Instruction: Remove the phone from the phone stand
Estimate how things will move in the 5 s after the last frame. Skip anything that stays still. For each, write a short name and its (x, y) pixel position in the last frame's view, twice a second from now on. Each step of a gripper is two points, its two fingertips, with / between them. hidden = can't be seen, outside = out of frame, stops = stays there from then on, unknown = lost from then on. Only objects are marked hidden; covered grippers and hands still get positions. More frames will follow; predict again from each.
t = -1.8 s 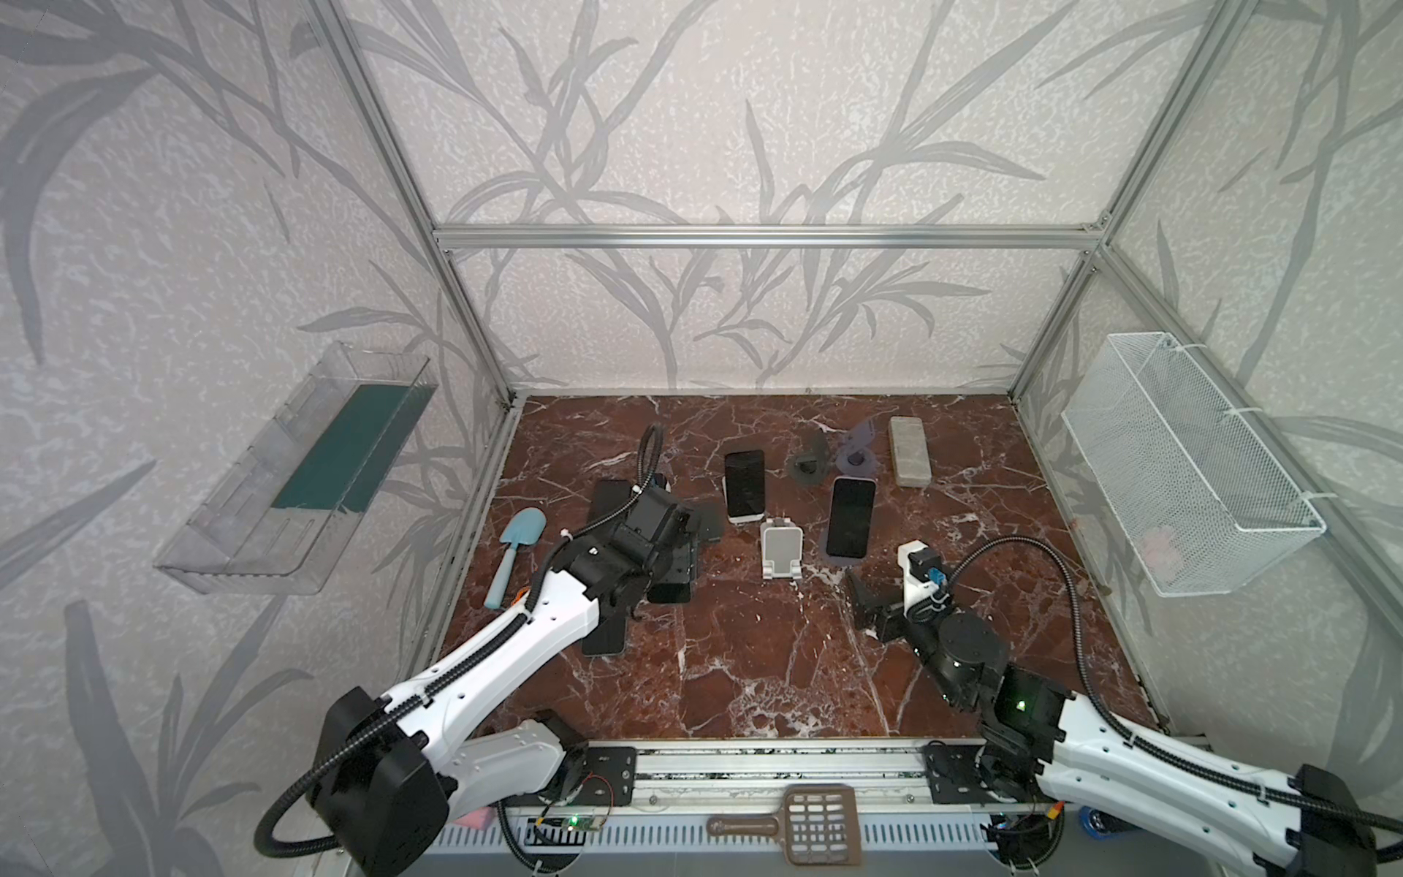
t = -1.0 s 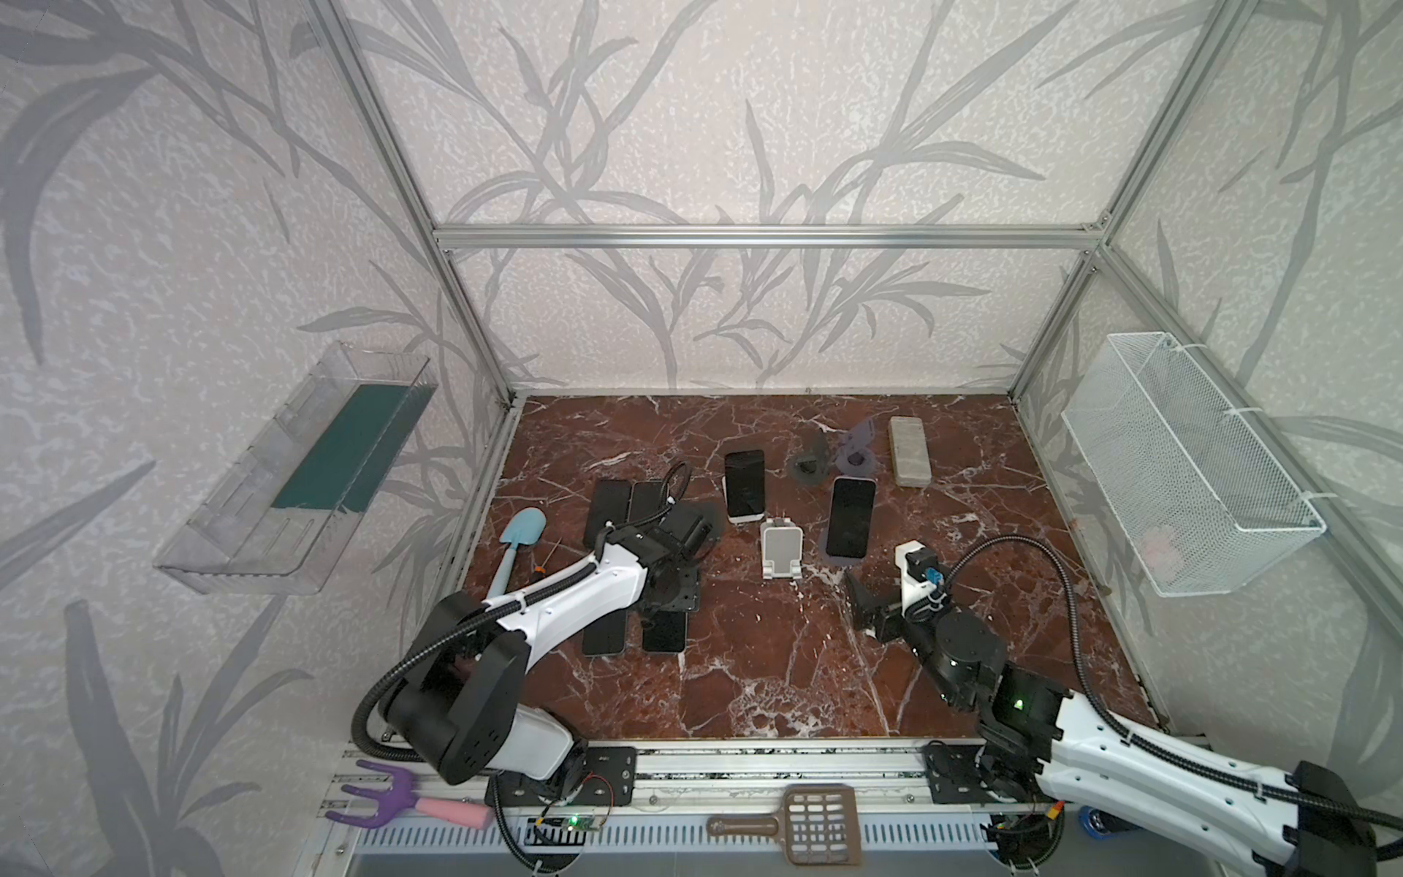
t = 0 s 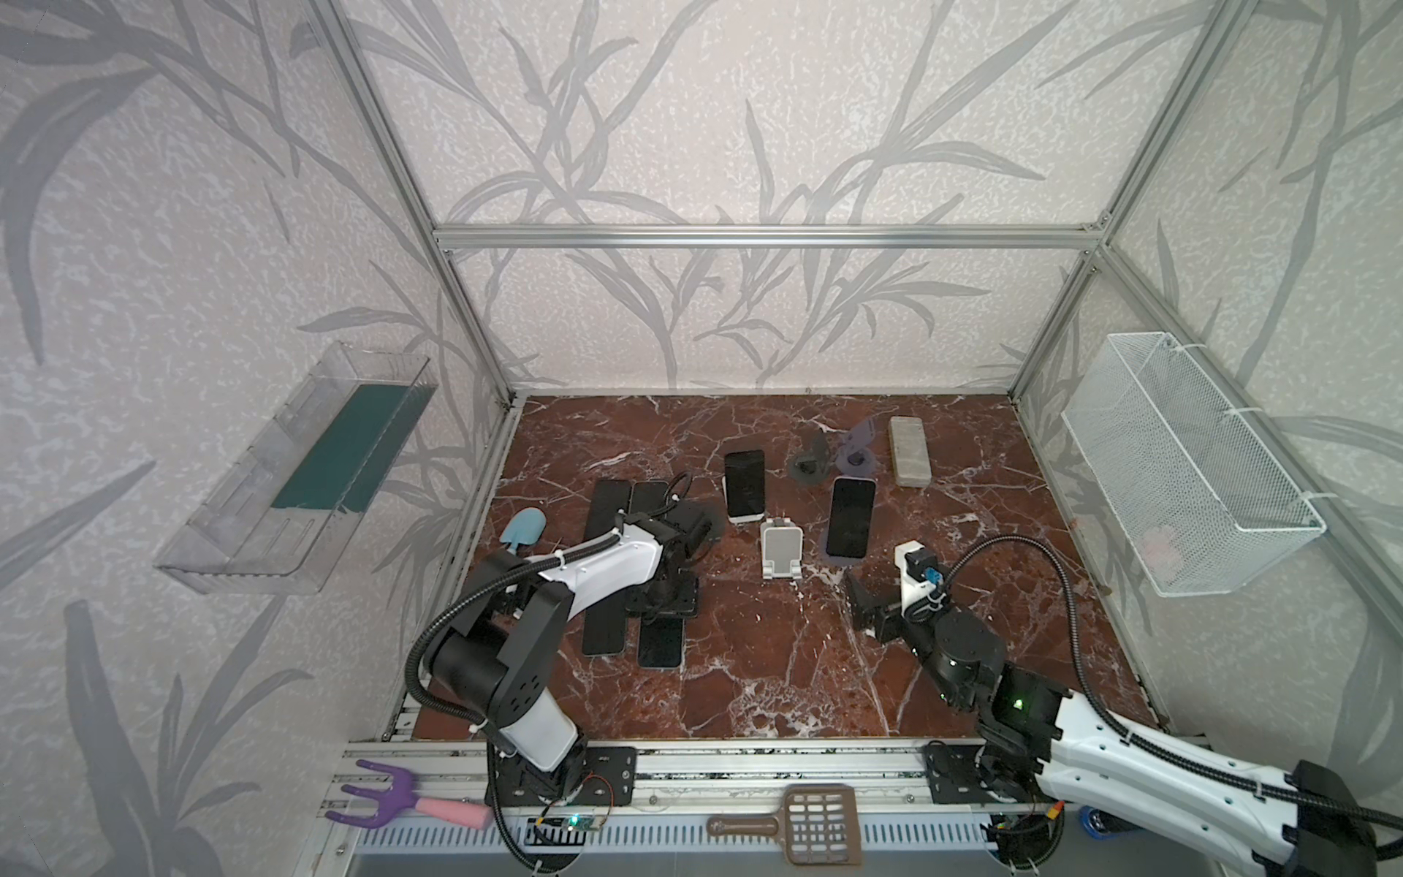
left gripper: (640, 610)/(691, 612) (640, 604)/(691, 606) (640, 601)/(691, 603) (640, 601)/(691, 603) (640, 601)/(691, 603) (639, 600)/(690, 602) (633, 597)/(689, 599) (631, 587)/(692, 590) (658, 542)/(716, 544) (676, 528)/(727, 531) (679, 528)/(725, 531)

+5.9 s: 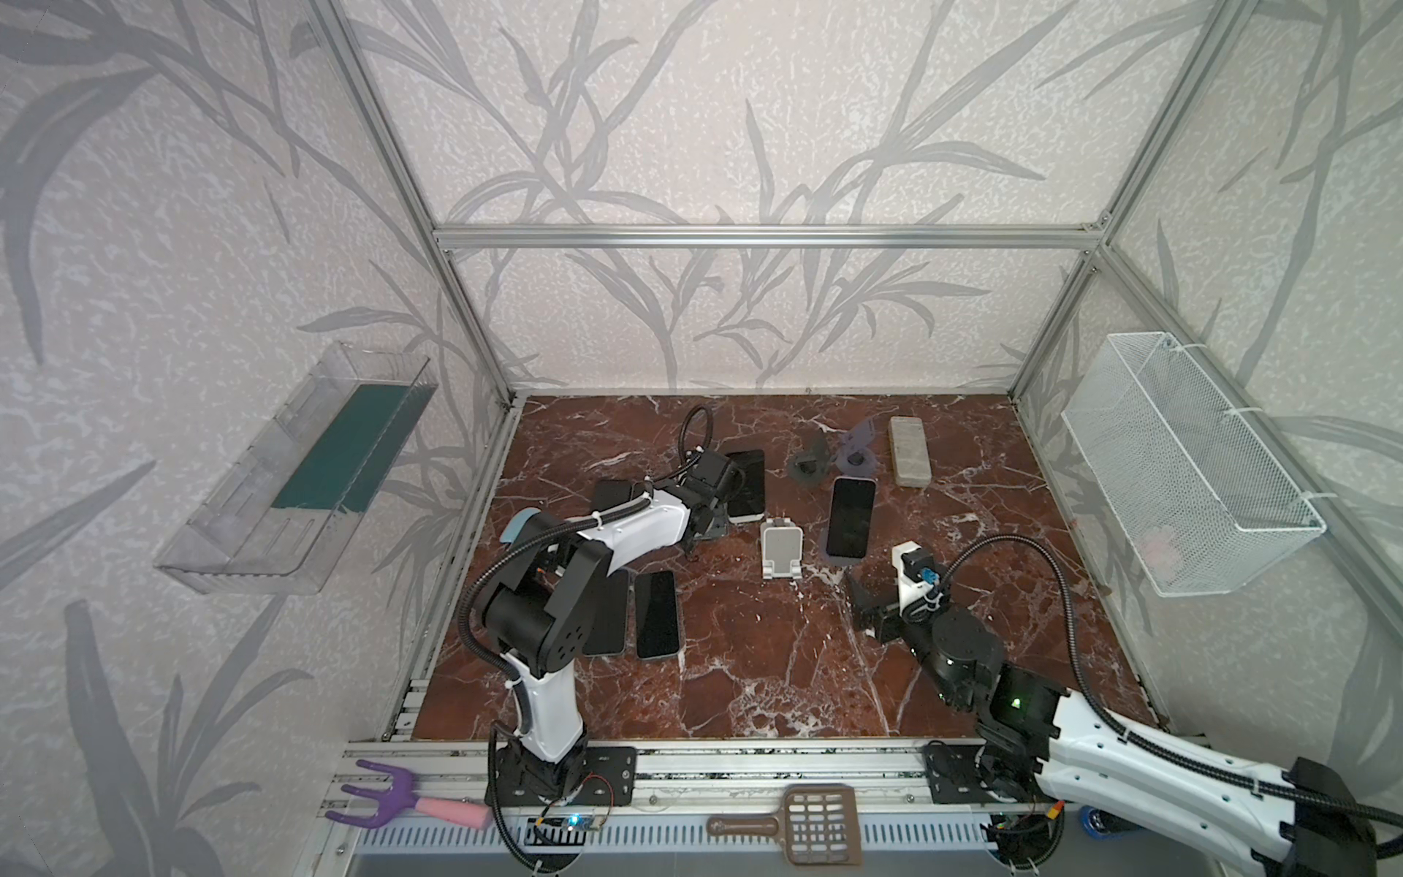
dark grey phone stand: (701, 520) (701, 520) (700, 512) (752, 515) (876, 544) (954, 572) hidden hidden (925, 585) stops
left gripper: (686, 528)/(719, 533) (686, 528)/(719, 533) (684, 525)/(716, 531) (736, 527)/(763, 539) (866, 543)/(884, 566) (956, 570)/(969, 597) (970, 587)/(986, 615) (955, 580)/(970, 615) (908, 564)/(924, 610) (789, 566)/(833, 581) (752, 576)/(801, 588)
right gripper: (848, 579)/(894, 572) (848, 579)/(894, 572) (865, 564)/(912, 560) (913, 534)/(950, 519) (978, 506)/(994, 466) (1006, 514)/(1024, 474) (1002, 529)/(1020, 488) (984, 543)/(1004, 508) (966, 568)/(984, 531) (931, 598)/(953, 561) (917, 593)/(942, 560)

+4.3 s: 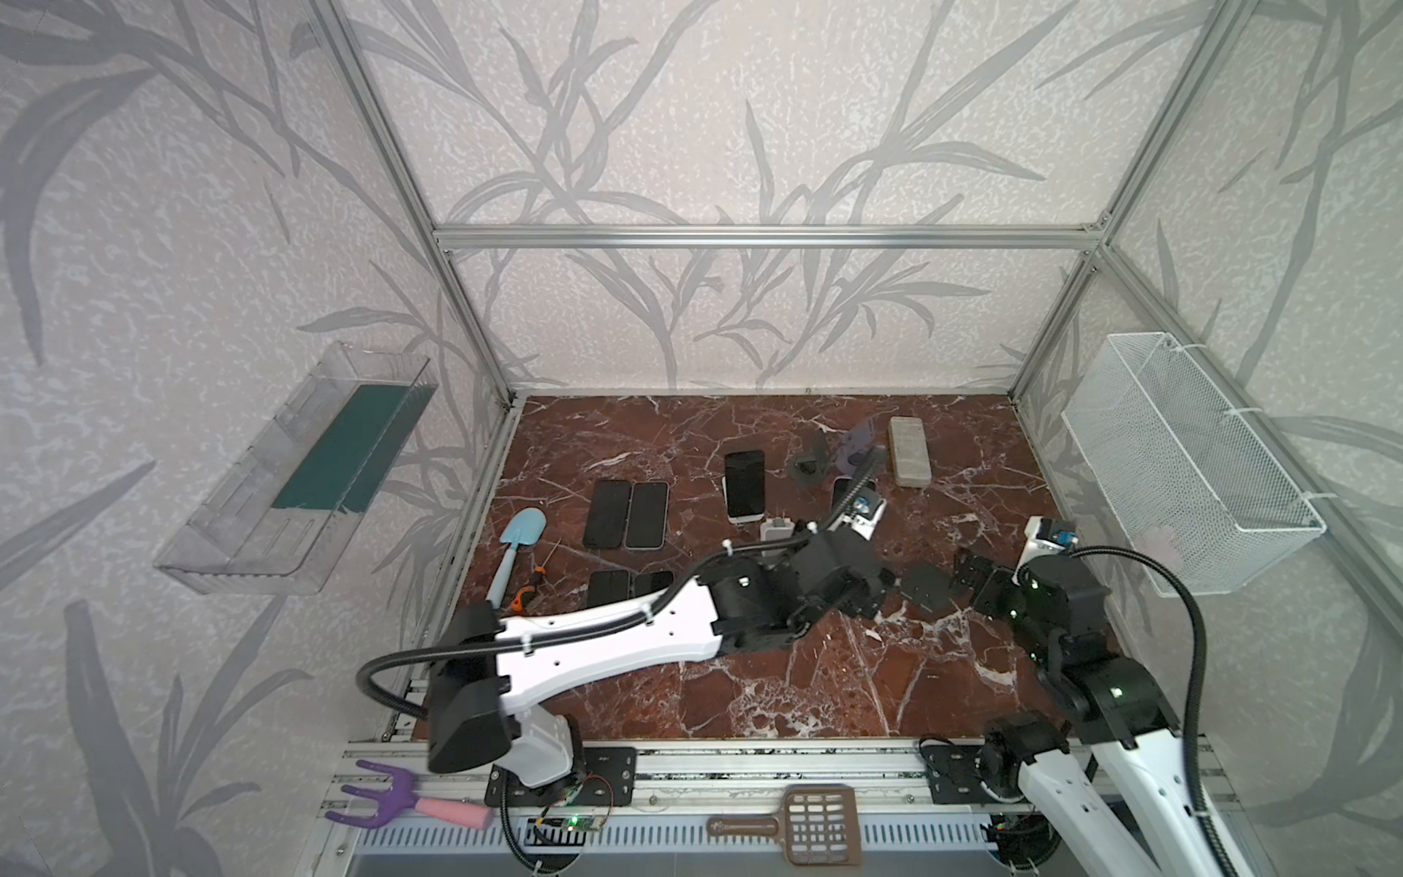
dark grey phone stand: (925, 585) (925, 585) (925, 585) (925, 585) (925, 583) (914, 548) (903, 522) stops
left gripper: (870, 555)/(888, 601) (767, 572)/(814, 586) (730, 582)/(782, 592) (708, 585)/(763, 594) (701, 581)/(758, 585) (701, 581)/(758, 585) (697, 581)/(754, 585) (694, 572)/(750, 573) (688, 524)/(743, 522) (699, 498)/(753, 500) (713, 482)/(767, 487)
right gripper: (949, 585)/(967, 548) (923, 595)/(947, 561) (909, 590)/(936, 560) (901, 588)/(927, 561) (905, 585)/(925, 566) (897, 553)/(914, 533) (887, 525)/(905, 505) (887, 531)/(908, 499) (894, 542)/(919, 506) (900, 547)/(923, 515) (903, 550)/(925, 520)

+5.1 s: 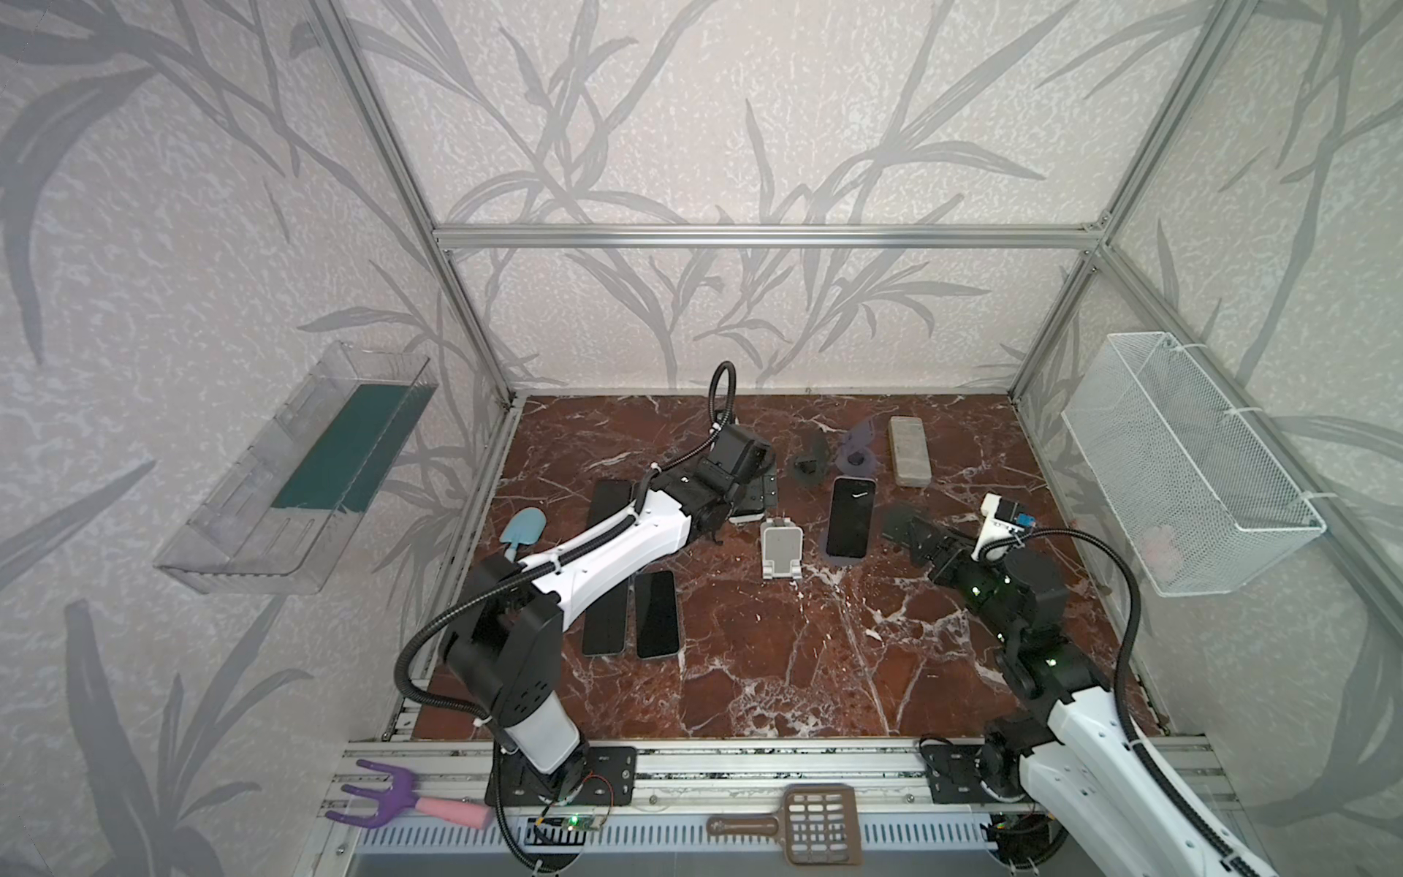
black phone: (745, 482) (745, 482) (745, 482) (745, 482) (745, 482) (745, 482) (745, 474) (715, 462) (691, 490) (695, 516) (695, 512)
left gripper: (717, 482)/(772, 487) (721, 487)/(780, 493) (721, 487)/(777, 493) (722, 487)/(775, 493) (723, 487)/(772, 491) (723, 487)/(772, 491) (723, 474)/(770, 479) (693, 458)/(739, 463) (669, 479)/(714, 481) (673, 499)/(719, 501) (673, 496)/(719, 498)

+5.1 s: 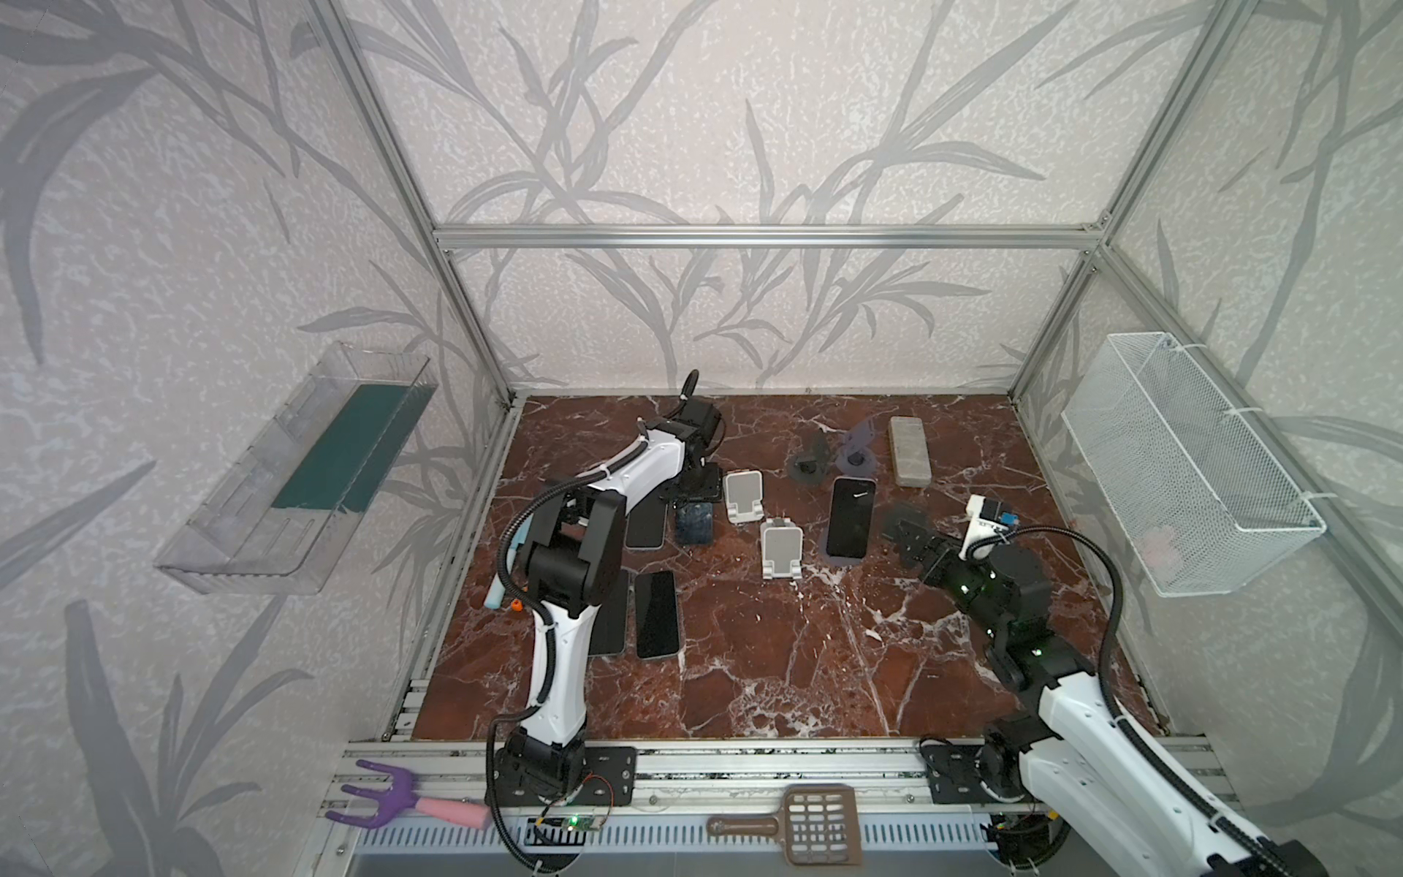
left gripper: (673, 496)/(719, 498) (673, 496)/(719, 498) (673, 498)/(719, 500) (673, 501)/(719, 503) (673, 504)/(719, 506) (672, 503)/(720, 505) (671, 496)/(726, 498) (671, 480)/(730, 482) (672, 459)/(729, 460) (664, 458)/(718, 457) (654, 444)/(695, 437)
right gripper: (897, 553)/(919, 522) (897, 553)/(919, 522) (896, 553)/(918, 522) (894, 555)/(916, 524) (894, 555)/(916, 524) (894, 555)/(916, 524) (894, 555)/(916, 524) (894, 555)/(916, 524) (893, 555)/(915, 524) (872, 555)/(898, 528) (796, 545)/(840, 534)

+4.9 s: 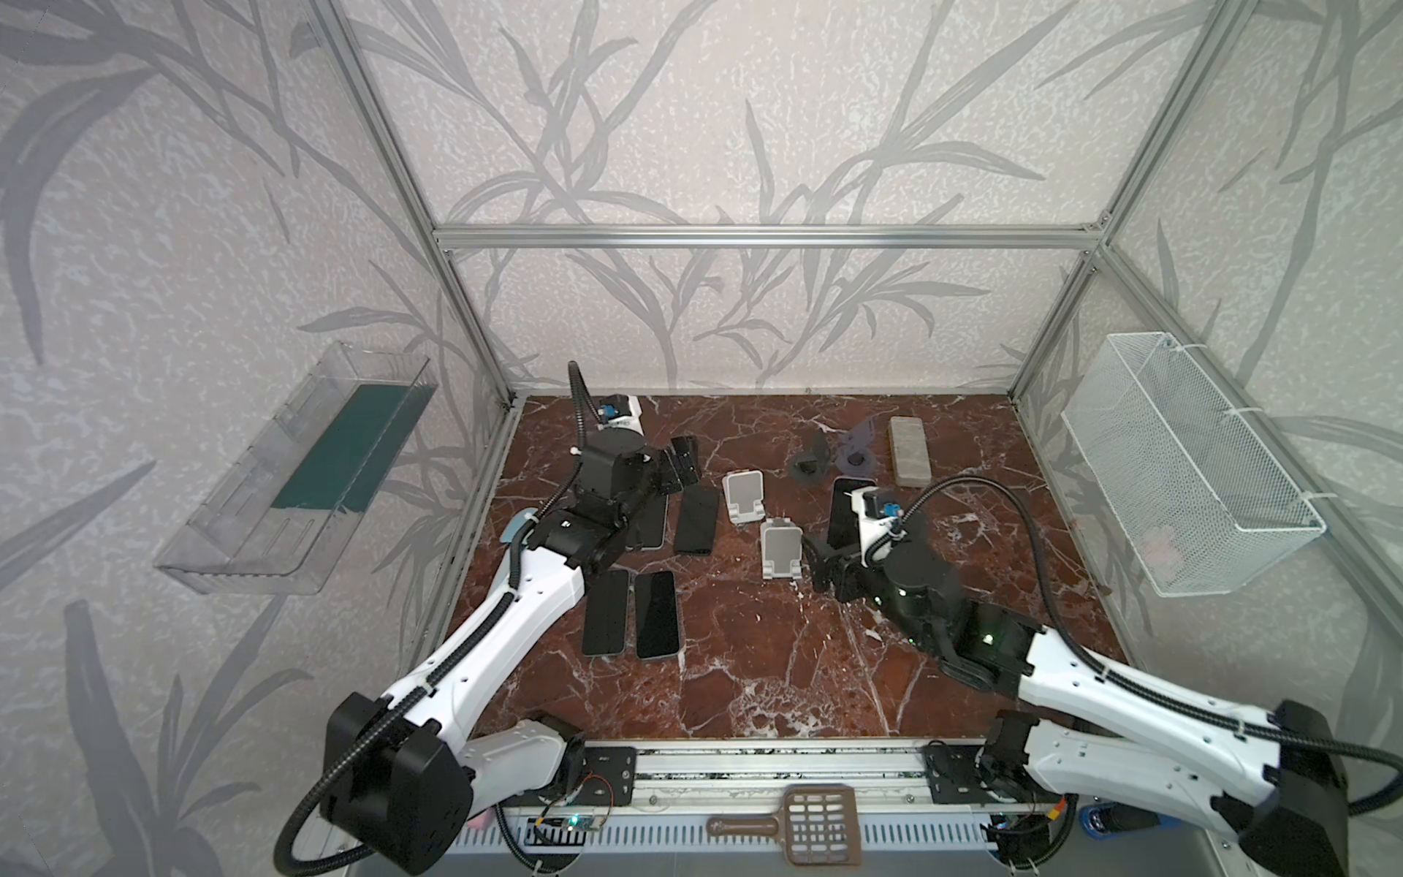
white phone stand: (780, 548) (780, 548) (780, 548) (780, 548) (776, 546) (772, 540) (787, 513) (862, 464) (941, 455) (964, 464) (963, 473)
right gripper: (804, 546)/(848, 535) (754, 550)/(802, 537) (753, 553)/(800, 539) (753, 555)/(798, 542) (756, 556)/(796, 544) (756, 552)/(795, 542) (774, 532)/(811, 523) (848, 482)/(885, 476) (923, 463)/(960, 458) (943, 467)/(981, 464) (941, 474)/(979, 472)

